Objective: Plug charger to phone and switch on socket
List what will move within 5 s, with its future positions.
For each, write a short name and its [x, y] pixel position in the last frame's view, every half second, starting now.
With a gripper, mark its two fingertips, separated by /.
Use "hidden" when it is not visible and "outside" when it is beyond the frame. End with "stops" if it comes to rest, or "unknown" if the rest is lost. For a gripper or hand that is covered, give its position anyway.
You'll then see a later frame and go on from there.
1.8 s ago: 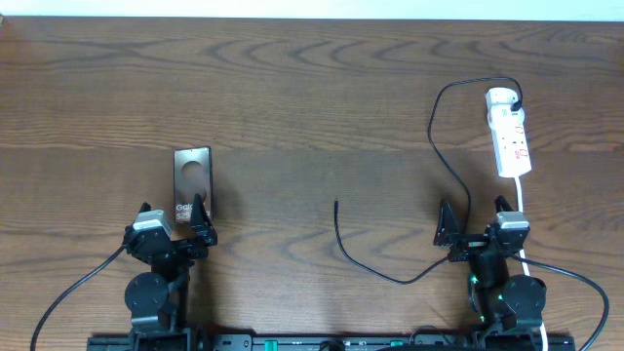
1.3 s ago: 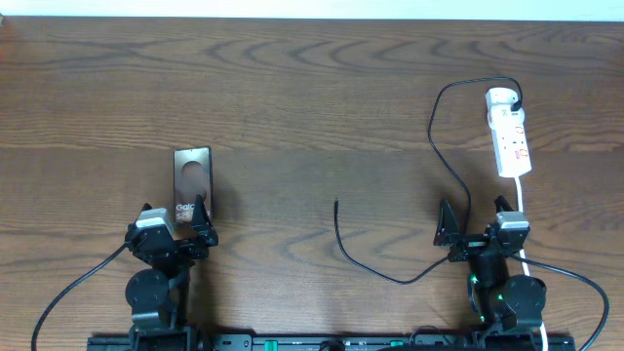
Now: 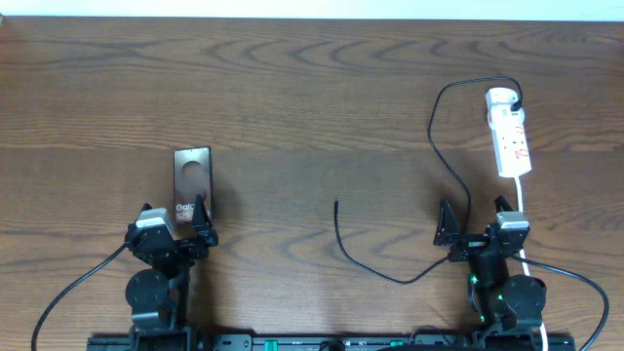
robot's left gripper: [153, 205]/[199, 198] [153, 205]/[199, 198] [153, 205]/[199, 198] [153, 205]/[199, 198] [153, 206]/[199, 199] [152, 204]/[199, 197] [144, 183]/[193, 175] [128, 117]/[180, 110] [158, 126]/[178, 123] [159, 150]/[204, 146] [167, 156]/[212, 155]

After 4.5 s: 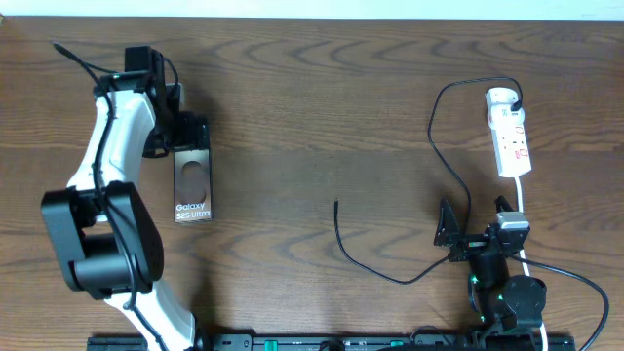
robot's left gripper: [159, 150]/[204, 146] [167, 156]/[212, 155] [172, 170]/[215, 168] [171, 175]/[215, 173] [172, 183]/[215, 182] [171, 186]/[214, 185] [171, 189]/[214, 188] stops

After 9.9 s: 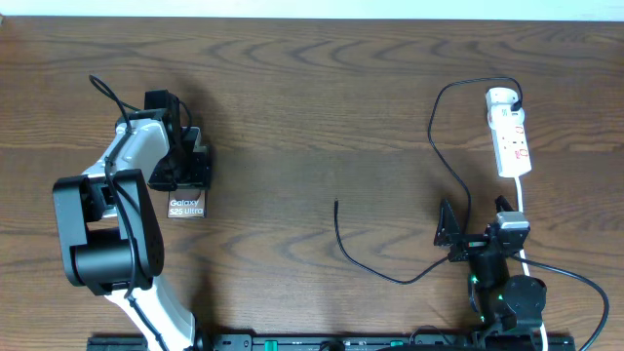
Galaxy smartphone: [187, 181] [188, 177] [193, 154] [206, 136] [223, 123] [222, 120] [210, 127] [199, 135] [190, 141] [189, 143] [185, 146]
robot's left gripper: [176, 187]/[207, 187] [176, 187]/[206, 187] [178, 166]/[209, 166] [200, 147]/[227, 132] [226, 138]/[224, 104] [227, 136]/[218, 96] [227, 135]/[217, 95] [218, 137]/[213, 100] [200, 157]/[207, 122] [197, 158]/[204, 124] [195, 162]/[200, 127]
robot's right gripper: [445, 200]/[496, 198] [445, 200]/[496, 198] [445, 200]/[496, 198] [445, 200]/[496, 198] [445, 200]/[496, 198] [445, 200]/[496, 198] [445, 200]/[496, 198] [443, 197]/[495, 190] [444, 164]/[499, 153] [356, 123]/[365, 98] [303, 114]/[313, 120]

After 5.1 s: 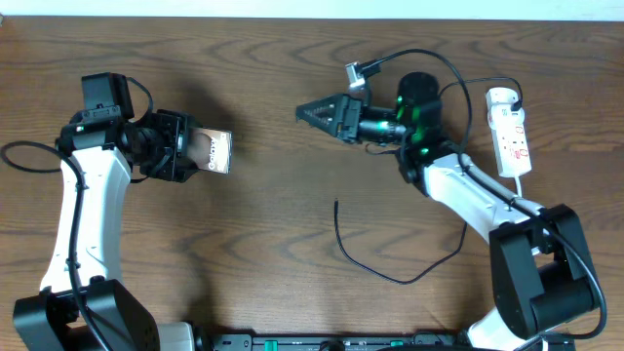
Galaxy smartphone: [184, 147] [199, 152] [214, 157] [231, 162] [239, 163] [241, 163] [243, 164] [247, 165] [248, 167] [249, 168] [255, 173]
robot's left gripper: [195, 163]/[199, 127] [215, 165]/[219, 129] [228, 171]/[233, 136] [241, 180]/[247, 145] [247, 180]/[253, 145] [248, 179]/[253, 143] [249, 179]/[255, 143] [253, 181]/[261, 146] [253, 183]/[261, 148] [252, 182]/[260, 146] [252, 172]/[259, 142]
robot's right gripper: [296, 112]/[308, 120] [250, 148]/[271, 146] [251, 166]/[273, 157] [246, 175]/[265, 164] [251, 170]/[262, 165] [252, 167]/[261, 167] [248, 170]/[256, 171] [251, 174]/[257, 174] [252, 173]/[257, 172] [256, 171]/[257, 171] [257, 173]/[258, 173]

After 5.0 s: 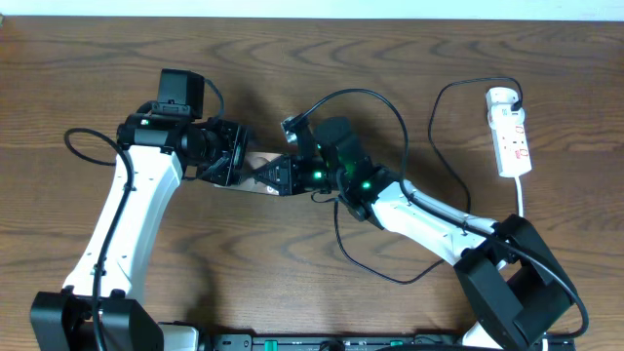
Galaxy smartphone: [255, 173] [296, 132] [330, 50] [301, 72] [276, 100] [270, 106] [269, 104] [266, 98] [267, 99] [237, 104] [158, 112]
robot's left gripper: [252, 172]/[259, 142] [246, 125]/[258, 86] [248, 71]/[257, 42] [252, 80]/[249, 53] [250, 80]/[247, 52] [249, 76]/[246, 56] [249, 76]/[246, 54] [249, 70]/[249, 69] [250, 70]/[250, 69] [217, 68]/[217, 67] [133, 87]/[132, 86]
robot's right gripper: [257, 173]/[258, 173] [303, 130]/[303, 130] [337, 54]/[337, 55] [303, 79]/[303, 80] [275, 110]/[275, 110] [273, 110]/[273, 111] [273, 109]/[274, 109] [274, 103]/[274, 103] [273, 101]/[275, 105] [277, 87]/[289, 108] [316, 127]/[350, 143]

